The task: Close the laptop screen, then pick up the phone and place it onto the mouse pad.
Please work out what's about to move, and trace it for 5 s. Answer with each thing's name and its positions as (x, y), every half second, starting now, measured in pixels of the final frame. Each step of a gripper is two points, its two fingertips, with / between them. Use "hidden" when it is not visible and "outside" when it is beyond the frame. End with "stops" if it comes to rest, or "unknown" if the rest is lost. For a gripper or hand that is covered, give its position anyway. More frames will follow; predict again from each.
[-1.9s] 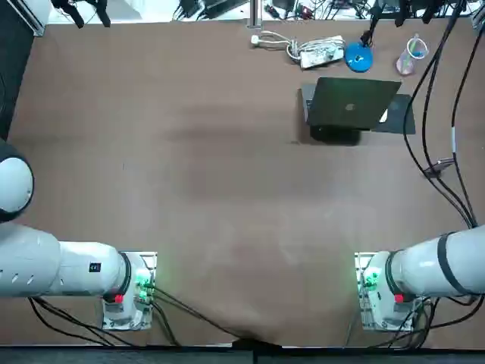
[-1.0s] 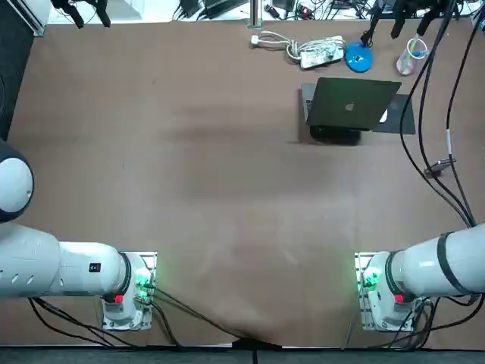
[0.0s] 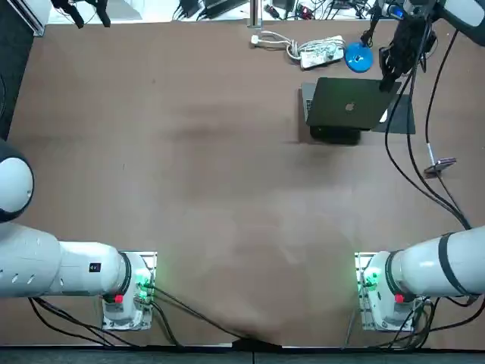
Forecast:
grey laptop: (349, 104) (348, 101) (343, 102) (337, 103) stops
right gripper: (382, 89)/(387, 90) (377, 80)/(381, 80) (362, 80)/(366, 80) (347, 80)/(351, 80) (362, 75)/(366, 75) (393, 80)/(396, 80) (413, 98)/(416, 100) (425, 123)/(428, 125) (442, 143)/(445, 145) (448, 155)/(453, 158) (445, 159)/(451, 163)

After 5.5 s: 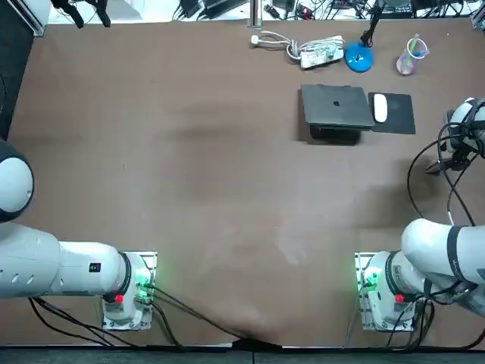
small lilac folded phone: (440, 167) (440, 163) (435, 122) (416, 81) (407, 83) (400, 89) (399, 92) (399, 93) (400, 95) (401, 98) (401, 105)
right gripper: (443, 163)/(449, 168) (442, 160)/(446, 165) (437, 120)/(442, 124) (418, 78)/(422, 83) (407, 80)/(411, 85) (401, 86)/(405, 90) (400, 88)/(404, 93) (399, 89)/(404, 94) (399, 91)/(405, 96) (401, 93)/(408, 99) (409, 90)/(415, 94)

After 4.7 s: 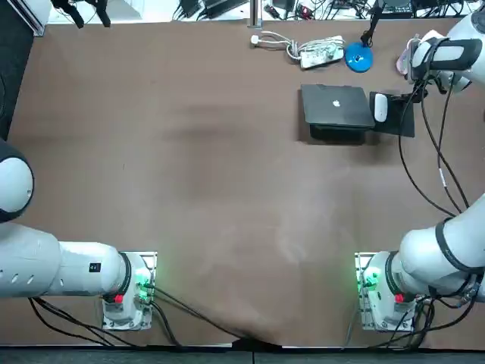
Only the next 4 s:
small lilac folded phone: (401, 99) (402, 108) stops
right gripper: (402, 94)/(409, 100) (412, 89)/(418, 90) (415, 67)/(424, 64) (416, 40)/(419, 42) (416, 18)/(420, 21) (410, 15)/(417, 16) (403, 26)/(423, 24) (403, 37)/(432, 34) (411, 43)/(440, 42)

